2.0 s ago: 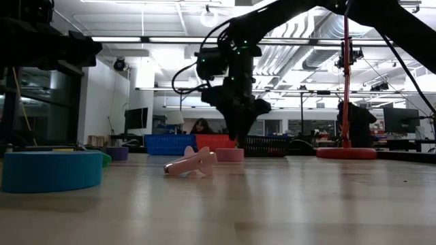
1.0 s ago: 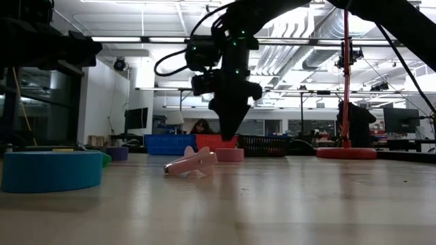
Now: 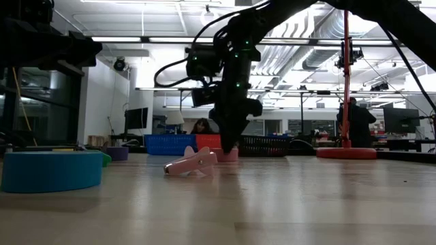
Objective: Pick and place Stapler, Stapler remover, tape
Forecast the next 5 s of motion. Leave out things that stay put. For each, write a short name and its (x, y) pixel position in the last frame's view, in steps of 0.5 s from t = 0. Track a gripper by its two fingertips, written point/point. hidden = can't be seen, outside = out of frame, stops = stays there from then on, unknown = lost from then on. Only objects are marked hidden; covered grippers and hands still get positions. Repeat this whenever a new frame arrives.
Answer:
pink tape roll: (224, 154) (225, 136) (227, 117) (232, 109) (220, 104) (217, 122) (217, 128) (215, 130) (206, 135) stops
robot's right gripper: (229, 153)/(227, 152) (231, 157)/(230, 156) (229, 120)/(228, 120) (231, 111)/(231, 111) (215, 103)/(215, 104) (210, 119)/(211, 120) (211, 124)/(213, 125) stops

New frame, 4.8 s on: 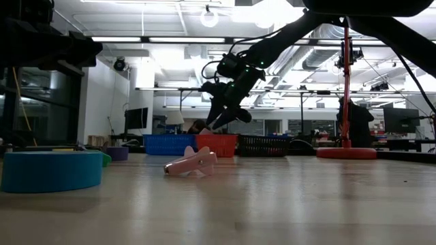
robot's right gripper: (208, 123)/(213, 127) (210, 125)/(215, 128) (210, 125)/(213, 127) (208, 126)/(210, 128) (207, 130)/(210, 131) (210, 131)/(214, 132) (211, 123)/(215, 124) (209, 120)/(211, 121) (219, 102)/(219, 105) (237, 72)/(237, 76) (261, 58)/(263, 63)

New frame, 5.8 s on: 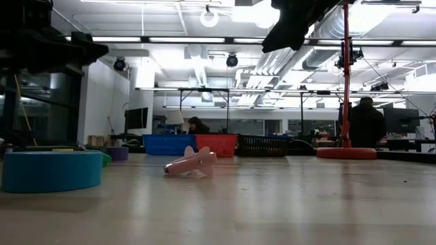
robot's left gripper: (106, 54)/(84, 56) (119, 46)/(112, 48) (112, 8)/(113, 5) (128, 12)/(127, 11) (127, 33)/(123, 32) (120, 59)/(118, 51) (129, 73)/(126, 66) (106, 111)/(107, 105) (104, 130)/(109, 126) (102, 146)/(107, 145) (100, 152)/(103, 152)

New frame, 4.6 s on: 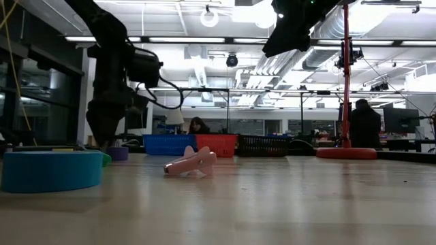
purple tape roll: (117, 154) (115, 153) (114, 152) (126, 135) (155, 96) (183, 57) (200, 32) (200, 27) (201, 20) (201, 17) (202, 15)
robot's left gripper: (100, 148)/(105, 147) (100, 152)/(103, 152) (103, 152)/(103, 152) (120, 146)/(121, 145) (181, 81)/(182, 80) (198, 45)/(198, 44) (200, 39)/(200, 38) (201, 32)/(201, 31) (202, 25)/(202, 24) (202, 20)/(202, 19) (202, 20)/(202, 19)
robot's right gripper: (263, 53)/(266, 57) (264, 53)/(266, 57) (264, 53)/(266, 57) (264, 53)/(266, 57) (249, 34)/(250, 39) (221, 20)/(222, 27) (214, 20)/(216, 26) (213, 16)/(216, 26) (208, 9)/(211, 20) (200, 5)/(202, 16) (194, 3)/(196, 11)

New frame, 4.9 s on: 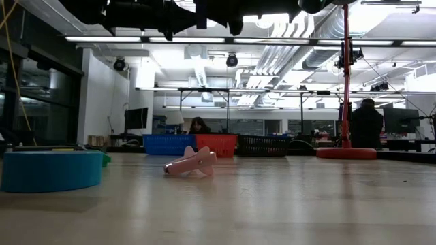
purple tape roll: (202, 15) (202, 15) (211, 29) (225, 51) (228, 77) (222, 106) (218, 125) (217, 135) (217, 141) hidden hidden
robot's left gripper: (202, 20)/(202, 19) (202, 19)/(202, 18) (201, 24)/(201, 20) (187, 33)/(188, 28) (176, 31)/(177, 27) (175, 39)/(175, 34) (173, 44)/(173, 38) (172, 46)/(172, 40) (172, 46)/(172, 40) (168, 54)/(168, 48) (154, 66)/(149, 56)
robot's right gripper: (194, 1)/(196, 10) (195, 6)/(196, 8) (202, 18)/(202, 20) (220, 46)/(220, 48) (218, 76)/(218, 77) (212, 106)/(213, 107) (212, 121)/(214, 122) (210, 129)/(212, 129) (208, 135)/(212, 137) (209, 123)/(218, 128) (224, 79)/(231, 84)

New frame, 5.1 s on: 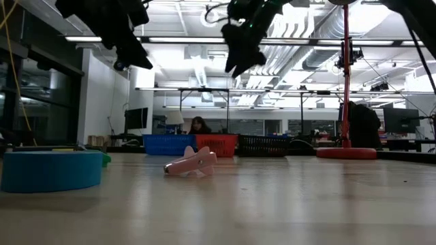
blue tape roll: (52, 171) (52, 171) (52, 171) (52, 171) (46, 171) (45, 169) (51, 165) (100, 142) (144, 105) (179, 88) (198, 82)
robot's left gripper: (151, 67)/(145, 56) (120, 76)/(105, 58) (96, 116)/(70, 95) (104, 148)/(79, 132) (96, 173)/(67, 166) (93, 167)/(60, 164) (82, 167)/(70, 167) (118, 144)/(116, 144) (153, 98)/(152, 99) (185, 92)/(185, 93) (204, 84)/(204, 85)
robot's right gripper: (228, 72)/(234, 77) (241, 52)/(244, 57) (244, 49)/(247, 55) (245, 49)/(247, 55) (247, 50)/(249, 56) (247, 50)/(249, 56) (247, 50)/(249, 56) (246, 50)/(247, 56) (242, 74)/(242, 80) (240, 73)/(241, 78) (235, 67)/(236, 72)

